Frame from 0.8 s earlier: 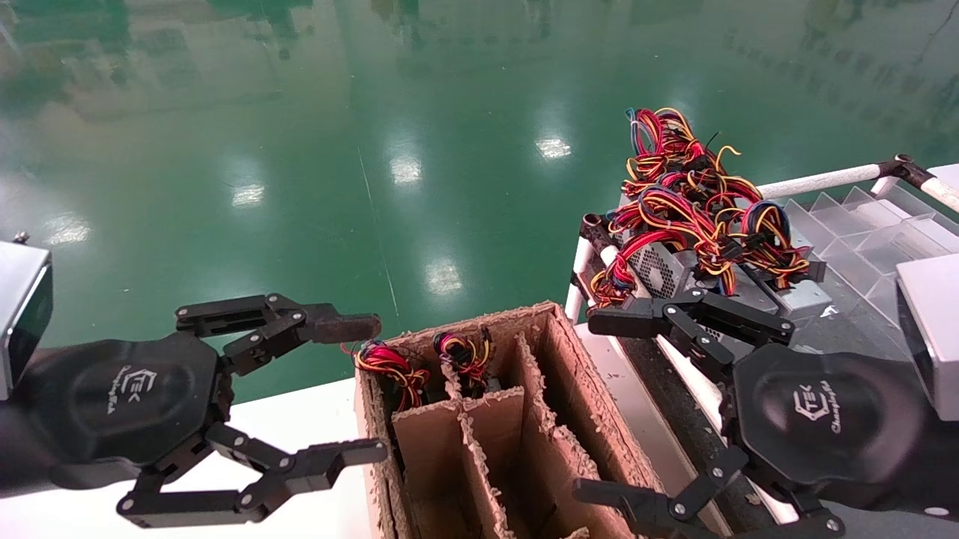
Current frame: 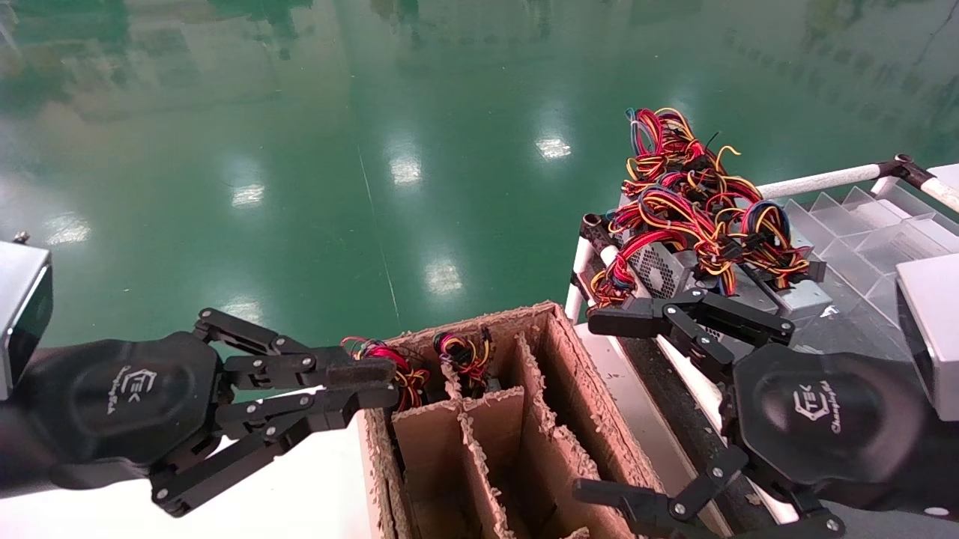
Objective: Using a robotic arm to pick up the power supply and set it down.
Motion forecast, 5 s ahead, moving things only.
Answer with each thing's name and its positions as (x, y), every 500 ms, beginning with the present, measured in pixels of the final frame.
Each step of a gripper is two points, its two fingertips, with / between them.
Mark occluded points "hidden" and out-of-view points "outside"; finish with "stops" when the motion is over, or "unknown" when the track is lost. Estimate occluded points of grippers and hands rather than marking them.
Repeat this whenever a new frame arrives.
grey power supply with coloured cables: (482, 401) (482, 401) (482, 401) (482, 401) (482, 401) (482, 401) (482, 401) (482, 401) (485, 391) (489, 379) (510, 302)
robot's left gripper: (395, 401)/(395, 367) (396, 390)/(396, 377) (394, 406)/(394, 362) (381, 444)/(382, 333) (366, 471)/(369, 316) stops
robot's right gripper: (579, 487)/(588, 353) (580, 479)/(589, 349) (548, 391)/(569, 306) (516, 359)/(542, 291) (467, 353)/(497, 302) (436, 390)/(463, 337) (433, 390)/(456, 342) (432, 375)/(445, 346) (436, 362)/(441, 352) (448, 324)/(451, 316) (483, 196)/(486, 188)

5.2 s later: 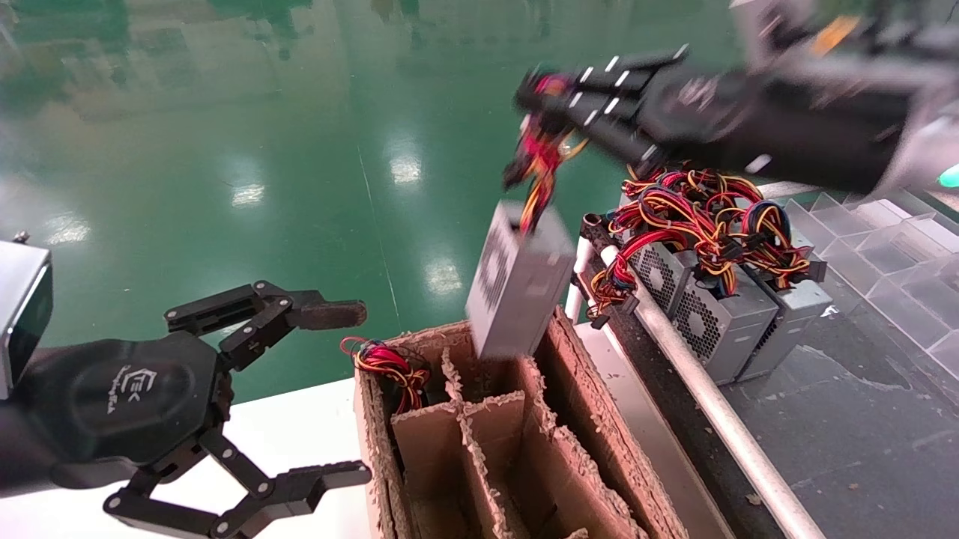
grey power supply with coloured cables: (523, 255) (691, 81) (909, 146) (929, 295) (881, 318) (837, 303) (826, 284) stops
robot's right gripper: (522, 101)/(527, 92) outside outside outside (958, 177)/outside (869, 177)/(877, 173) (831, 169)/(838, 165) (839, 172)/(852, 167) (855, 144)/(889, 129) (809, 104)/(865, 70) (722, 168)/(770, 120)

